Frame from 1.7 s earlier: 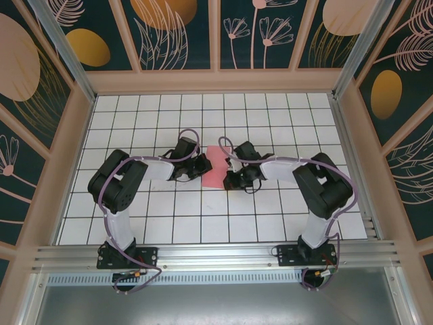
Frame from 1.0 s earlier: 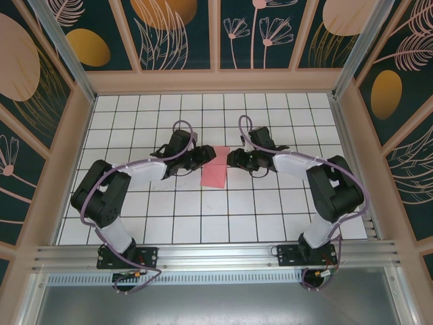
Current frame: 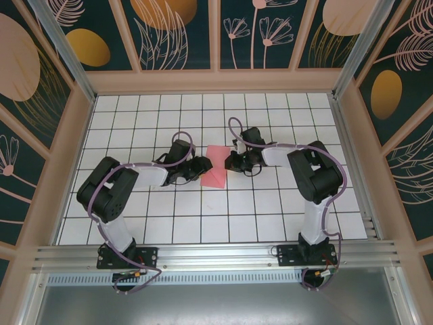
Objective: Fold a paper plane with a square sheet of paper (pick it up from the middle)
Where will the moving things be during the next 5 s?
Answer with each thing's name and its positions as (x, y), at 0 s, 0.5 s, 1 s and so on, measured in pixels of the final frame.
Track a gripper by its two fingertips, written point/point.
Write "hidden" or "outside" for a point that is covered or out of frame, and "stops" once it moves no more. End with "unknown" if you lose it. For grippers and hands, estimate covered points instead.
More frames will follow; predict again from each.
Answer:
pink sheet of paper: (216, 167) (216, 166) (216, 166) (217, 166) (217, 166) (217, 165) (218, 165) (211, 157) (193, 139) (182, 143) (197, 151)
robot's left gripper: (206, 171)/(212, 166) (208, 170)/(213, 166) (208, 170)/(212, 166) (210, 169)/(215, 166) (213, 167)/(217, 164) (212, 168)/(217, 165) (215, 166)/(217, 165) (214, 163)/(215, 163) (198, 138)/(198, 138) (189, 144)/(190, 144) (204, 159)/(206, 160)
robot's right gripper: (225, 167)/(226, 168) (226, 167)/(226, 167) (228, 167)/(228, 167) (229, 165)/(229, 165) (230, 165)/(230, 165) (231, 166)/(231, 166) (228, 163)/(234, 165) (241, 153)/(251, 158) (254, 147)/(267, 154) (262, 149)/(280, 159) (270, 149)/(287, 161)

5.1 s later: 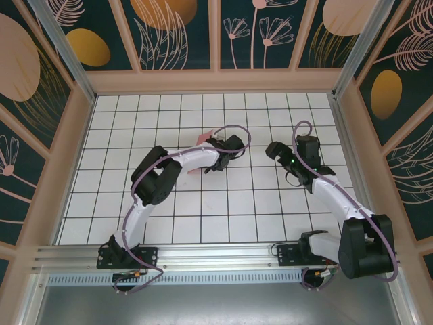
pink sheet of paper: (201, 152) (203, 156) (204, 156) (207, 158) (220, 165) (227, 167) stops
robot's left gripper: (204, 159)/(207, 160) (216, 147)/(237, 148) (159, 157)/(181, 149) (150, 166)/(169, 155) (161, 161)/(177, 151) (200, 156)/(207, 152) (221, 157)/(226, 154) stops
robot's right gripper: (270, 149)/(287, 161) (265, 141)/(281, 152) (204, 139)/(216, 144) (186, 155)/(196, 157) (205, 170)/(215, 169) (236, 164)/(247, 170) (234, 171)/(245, 178) (232, 175)/(241, 182) (228, 176)/(236, 182) (230, 177)/(235, 182) (233, 174)/(236, 178)

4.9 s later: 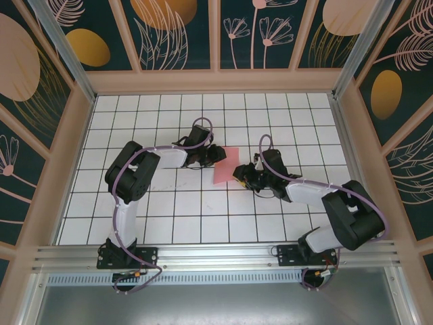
robot's left gripper: (220, 159)/(224, 157) (219, 161)/(224, 159) (218, 163)/(223, 161) (218, 163)/(222, 161) (218, 161)/(223, 159) (217, 161)/(222, 159) (217, 162)/(221, 160) (217, 162)/(221, 160) (217, 162)/(221, 160) (217, 162)/(222, 160) (206, 153)/(211, 151)
robot's right gripper: (233, 174)/(236, 178) (237, 182)/(238, 183) (238, 185)/(239, 185) (230, 173)/(230, 173) (222, 173)/(223, 173) (222, 170)/(222, 171) (222, 172)/(223, 173) (222, 173)/(222, 173) (222, 172)/(222, 172) (221, 172)/(223, 173) (218, 170)/(223, 173)

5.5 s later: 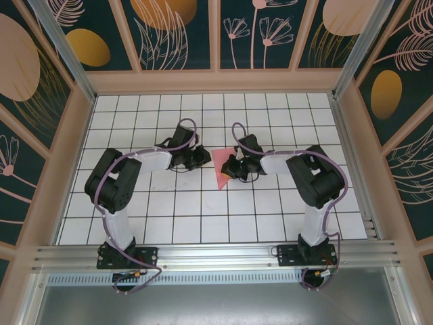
robot's left gripper: (208, 161)/(210, 160) (217, 166)/(218, 166) (218, 171)/(218, 170) stops
robot's right gripper: (222, 173)/(222, 173) (222, 173)/(222, 173) (222, 173)/(222, 173) (222, 173)/(222, 173) (223, 173)/(223, 174) (219, 185)/(219, 185) (219, 187)/(220, 187) (224, 179)/(225, 179) (226, 178)/(226, 179) (233, 168)/(233, 168) (235, 163)/(235, 163)

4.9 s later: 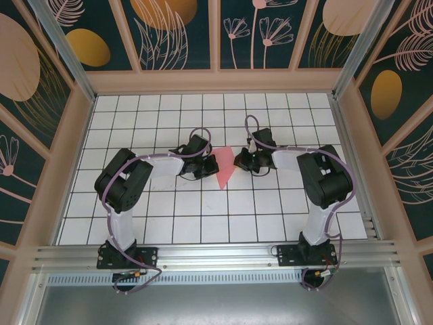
robot's left gripper: (216, 171)/(216, 170) (216, 171)/(216, 170) (215, 168)/(215, 168) (215, 165)/(217, 165) (214, 175)/(215, 175) (217, 179)/(218, 179) (215, 181)/(216, 181) (215, 181)/(215, 181) (215, 181)/(216, 180) (216, 179)/(216, 179) (221, 174)/(221, 173)
robot's right gripper: (234, 164)/(235, 164) (236, 163)/(236, 163) (229, 163)/(229, 163) (225, 173)/(226, 173) (225, 172)/(225, 172) (225, 172)/(225, 172) (220, 176)/(220, 176) (229, 170)/(229, 170) (238, 160)/(238, 160) (226, 170)/(226, 170) (226, 170)/(226, 170)

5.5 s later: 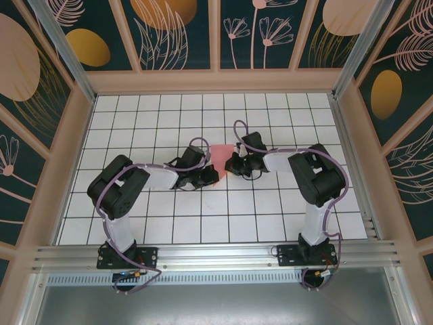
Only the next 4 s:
robot's left gripper: (218, 179)/(218, 179) (215, 184)/(216, 184) (214, 185)/(214, 185) (212, 185)/(213, 185) (216, 171)/(216, 171) (213, 168)/(213, 168) stops
robot's right gripper: (225, 170)/(226, 170) (225, 170)/(226, 170) (226, 170)/(226, 170) (225, 169)/(226, 169) (230, 156)/(235, 159) (233, 160)/(239, 165) (231, 161)/(236, 166) (229, 160)/(235, 165) (228, 161)/(233, 164)

